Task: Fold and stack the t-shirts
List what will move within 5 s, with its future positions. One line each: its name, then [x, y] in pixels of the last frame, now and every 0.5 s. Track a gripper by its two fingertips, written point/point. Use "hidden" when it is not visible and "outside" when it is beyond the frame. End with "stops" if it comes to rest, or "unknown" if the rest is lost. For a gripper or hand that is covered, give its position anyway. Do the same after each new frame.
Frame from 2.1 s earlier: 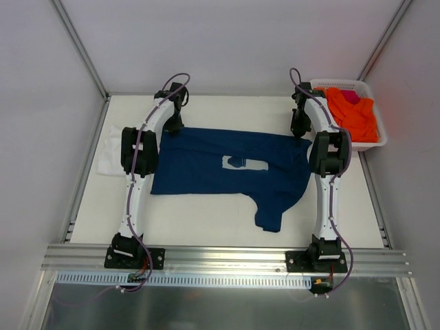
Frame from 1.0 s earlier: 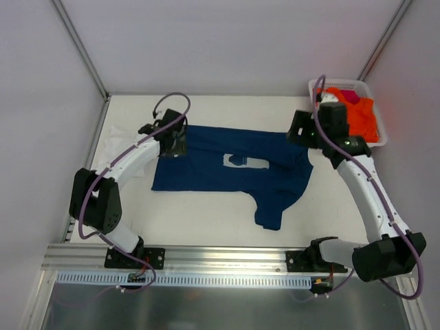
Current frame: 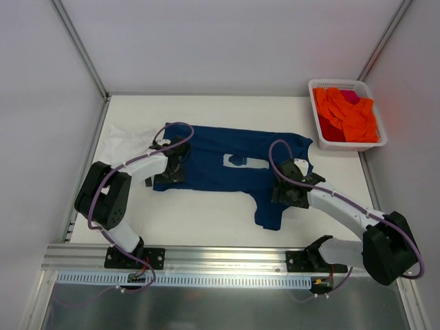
dark blue t-shirt: [236, 165] [236, 165] [236, 165] [236, 165] [236, 166] [237, 166] [238, 165] [239, 163] [237, 158] [235, 152] [233, 148]
robot's left gripper: [151, 184]/[173, 181] [151, 184]/[173, 181] [151, 184]/[173, 181] [151, 184]/[173, 181] [155, 184]/[172, 182] [163, 186]/[164, 185] [163, 183]/[163, 183] [161, 172]/[162, 172] [164, 157]/[164, 157] [172, 132]/[172, 132] [166, 127]/[171, 127]
robot's right gripper: [278, 200]/[297, 203] [277, 201]/[290, 204] [277, 199]/[288, 201] [277, 205]/[287, 207] [279, 213]/[280, 213] [284, 213]/[284, 213] [289, 204]/[289, 204] [288, 200]/[288, 200] [293, 171]/[293, 171] [289, 138]/[289, 138] [290, 129]/[290, 129]

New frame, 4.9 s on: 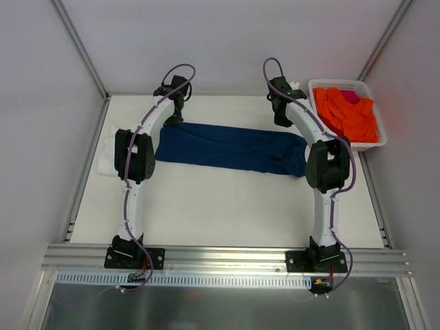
dark blue t-shirt: [232, 148] [233, 148] [233, 148] [233, 149] [230, 150] [227, 161] [232, 172] [241, 177] [246, 179] stops
robot's left gripper: [168, 126]/[169, 126] [165, 127]/[172, 126] [178, 129]/[182, 129] [183, 142]/[184, 142] [181, 153]/[181, 153] [180, 181]/[181, 181] [200, 211]/[200, 211] [234, 227]/[234, 226] [225, 198]/[251, 193] [176, 165]/[205, 166] [194, 193]/[217, 200]
robot's right gripper: [289, 126]/[289, 126] [290, 132]/[290, 132] [291, 142]/[291, 142] [283, 159]/[283, 159] [278, 157]/[278, 157] [280, 147]/[280, 147] [277, 139]/[277, 139] [275, 134]/[275, 134] [265, 101]/[283, 104] [279, 130]/[301, 130] [264, 215]/[280, 216]

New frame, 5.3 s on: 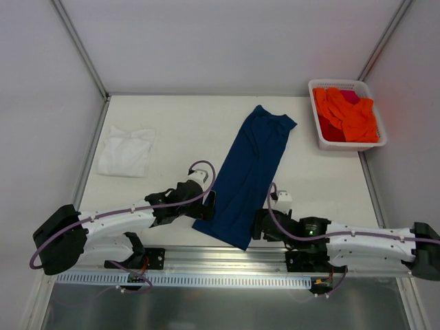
dark blue t-shirt: [246, 179] [246, 179] [246, 179] [246, 179] [246, 179] [247, 182] [248, 183] [249, 174] [250, 167] [248, 163] [247, 162]
robot's left gripper: [193, 205]/[215, 211] [198, 212]/[217, 218] [202, 216]/[220, 220] [202, 218]/[219, 222] [205, 220]/[215, 222] [211, 230]/[211, 231] [211, 243]/[212, 243] [217, 212]/[217, 212] [233, 174]/[234, 174] [235, 162]/[235, 162] [219, 150]/[240, 156]
robot's right gripper: [251, 229]/[270, 229] [243, 237]/[263, 238] [240, 237]/[261, 239] [236, 239]/[255, 240] [242, 239]/[247, 239] [247, 239]/[247, 239] [252, 249]/[252, 249] [262, 222]/[262, 222] [270, 190]/[271, 190] [266, 177]/[266, 177] [261, 167]/[280, 167]

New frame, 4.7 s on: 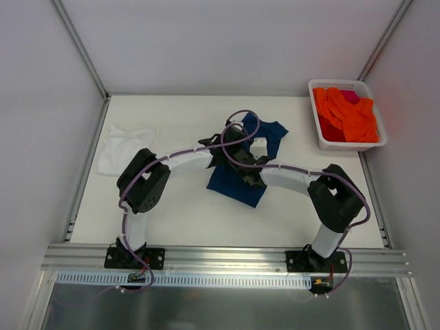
dark blue t-shirt: [247, 162] [247, 162] [247, 162] [247, 162] [247, 164] [247, 170] [249, 178] stops
robot's left gripper: [227, 158]/[236, 161] [225, 140]/[246, 145] [225, 174]/[226, 174] [227, 183]/[227, 183] [226, 186]/[227, 186] [224, 197]/[225, 197] [241, 212]/[242, 212] [214, 199]/[238, 202] [201, 216]/[222, 219] [216, 217]/[233, 220] [223, 219]/[239, 221]
robot's right gripper: [263, 175]/[264, 175] [268, 154]/[275, 154] [253, 171]/[253, 171] [245, 176]/[245, 176] [244, 160]/[244, 160] [258, 120]/[258, 120] [272, 153]/[272, 153] [267, 190]/[287, 191] [266, 212]/[283, 216] [264, 219]/[282, 222] [260, 216]/[279, 220]

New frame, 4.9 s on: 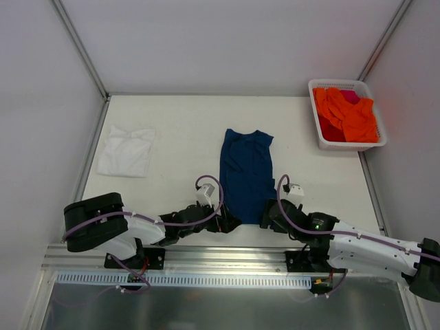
dark blue t-shirt: [247, 178] [247, 178] [247, 179] [247, 181] [246, 174] [245, 163] [246, 153] [246, 152] stops
robot's left gripper: [225, 218]/[241, 221] [224, 218]/[242, 221] [231, 221]/[236, 221] [234, 223]/[234, 223] [227, 208]/[228, 208] [228, 167]/[228, 167] [232, 138]/[232, 138] [222, 125]/[244, 130] [227, 113]/[227, 113] [237, 146]/[237, 146] [242, 141]/[243, 141]
robot's right gripper: [260, 219]/[279, 221] [261, 217]/[280, 220] [264, 217]/[271, 218] [267, 218]/[267, 218] [262, 204]/[263, 204] [263, 167]/[263, 167] [263, 139]/[263, 139] [258, 124]/[275, 124] [268, 113]/[268, 113] [250, 145]/[251, 145] [247, 141]/[247, 141]

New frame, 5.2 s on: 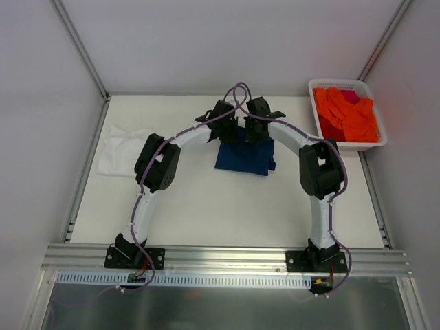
dark blue t-shirt: [245, 149] [257, 144] [258, 145] [259, 146] [259, 146] [259, 146] [259, 146] [259, 146] [261, 146] [266, 146] [271, 145]
robot's left gripper: [238, 140]/[238, 140] [228, 125]/[228, 125] [223, 134]/[229, 134] [237, 135]/[256, 141] [253, 146]/[266, 152] [206, 138]/[225, 136] [206, 141]/[224, 138] [221, 141]/[235, 137] [233, 149]/[247, 147] [246, 151]/[259, 150] [253, 149]/[263, 148]
robot's right gripper: [249, 142]/[249, 142] [264, 138]/[264, 138] [256, 140]/[263, 141] [255, 147]/[270, 146] [274, 158]/[294, 159] [292, 158]/[315, 163] [297, 162]/[320, 168] [296, 164]/[319, 169] [292, 166]/[315, 171] [296, 165]/[319, 171] [301, 168]/[325, 175]

